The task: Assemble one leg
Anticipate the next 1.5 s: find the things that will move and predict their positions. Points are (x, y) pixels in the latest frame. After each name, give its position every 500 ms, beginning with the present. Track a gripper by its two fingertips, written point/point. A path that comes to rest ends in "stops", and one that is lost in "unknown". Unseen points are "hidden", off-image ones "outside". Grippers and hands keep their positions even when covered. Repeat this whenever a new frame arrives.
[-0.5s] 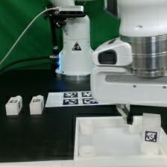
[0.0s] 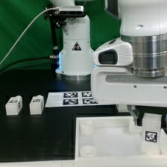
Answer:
gripper: (143, 125)/(164, 126) (146, 124)/(159, 129) (153, 122)/(156, 131) (154, 123)/(154, 132)

